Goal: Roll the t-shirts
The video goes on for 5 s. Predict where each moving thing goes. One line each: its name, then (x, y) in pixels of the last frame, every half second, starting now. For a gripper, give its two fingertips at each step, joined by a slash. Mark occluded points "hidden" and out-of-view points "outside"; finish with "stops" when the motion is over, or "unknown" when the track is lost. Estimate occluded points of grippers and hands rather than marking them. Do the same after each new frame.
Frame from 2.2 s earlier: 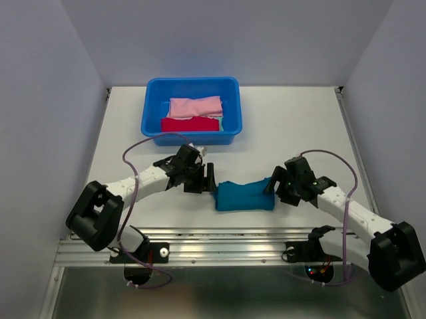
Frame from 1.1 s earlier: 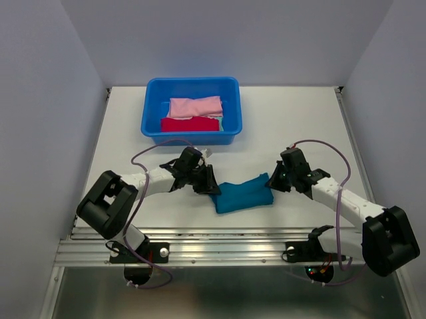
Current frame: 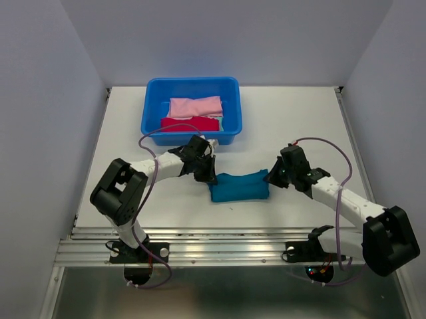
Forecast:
rolled teal t-shirt: (239, 187) (239, 186) (239, 186) (239, 186) (235, 191) stops
robot's left gripper: (216, 182)/(216, 182) (203, 178)/(219, 181) (200, 169)/(215, 171) (206, 173)/(220, 176) (221, 173)/(235, 177) (240, 186)/(251, 193) (243, 194)/(250, 198) (240, 194)/(249, 199) (244, 200)/(255, 207) (251, 199)/(260, 206) (256, 200)/(257, 201)
robot's right gripper: (265, 178)/(265, 178) (258, 174)/(270, 180) (265, 166)/(274, 171) (263, 168)/(264, 168) (264, 182)/(264, 182) (262, 188)/(262, 188) (264, 190)/(264, 190) (265, 192)/(265, 192) stops

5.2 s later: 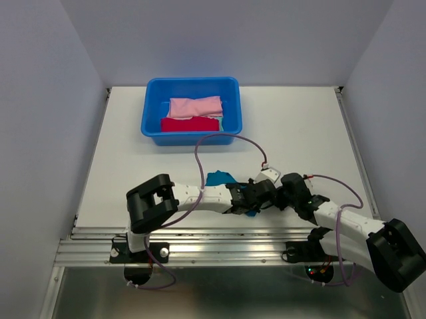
robot's left gripper: (256, 199)/(256, 199) (253, 195)/(261, 200) (253, 195)/(264, 202) (256, 197)/(256, 197) (256, 195)/(256, 195) (257, 190)/(257, 190) (258, 195)/(260, 197) (252, 170)/(267, 178) (207, 149)/(223, 151) (196, 169)/(212, 170) (202, 177)/(219, 177)
robot's right gripper: (265, 194)/(265, 194) (266, 195)/(266, 195) (266, 195)/(266, 195) (266, 197)/(266, 197) (267, 197)/(267, 197) (268, 197)/(268, 197) (269, 191)/(272, 197) (274, 194)/(278, 199) (257, 191)/(270, 203) (260, 193)/(262, 194) (261, 185)/(261, 185)

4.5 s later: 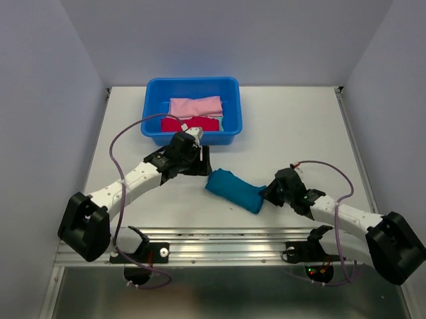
rolled teal t-shirt: (236, 190) (235, 188) (235, 187) (235, 187) (234, 187) (232, 186) (231, 175) (225, 135) (204, 96) (196, 95) (197, 102)
robot's left gripper: (196, 169)/(212, 170) (202, 178)/(219, 178) (205, 180)/(218, 178) (215, 178)/(215, 178) (213, 179)/(213, 179) (212, 179)/(212, 179) (210, 173)/(210, 173) (204, 122)/(204, 122) (181, 85)/(181, 85) (174, 85)/(174, 85) (178, 96)/(178, 96)
robot's right gripper: (260, 193)/(262, 194) (261, 185)/(261, 185) (261, 185)/(261, 185) (257, 183)/(262, 184) (253, 187)/(268, 191) (253, 190)/(254, 190) (254, 180)/(254, 180) (250, 132)/(250, 132) (228, 96)/(229, 96) (216, 93)/(217, 93) (218, 98)/(218, 98)

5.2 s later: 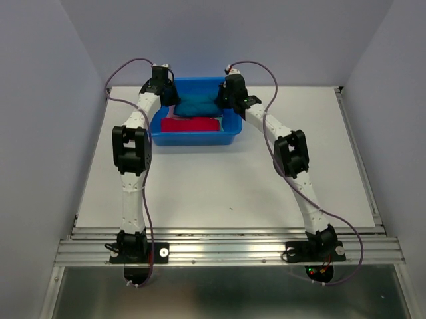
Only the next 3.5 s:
robot's left gripper: (178, 102)/(178, 102) (177, 104)/(177, 104) (172, 107)/(181, 104) (170, 92)/(179, 89) (181, 92)/(188, 89) (185, 103)/(192, 100) (180, 92)/(193, 87) (164, 88)/(180, 84)
robot's right gripper: (217, 101)/(218, 101) (216, 102)/(216, 102) (209, 102)/(222, 102) (212, 92)/(226, 92) (211, 90)/(218, 90) (209, 99)/(217, 100) (209, 81)/(227, 83) (256, 105)/(278, 112)

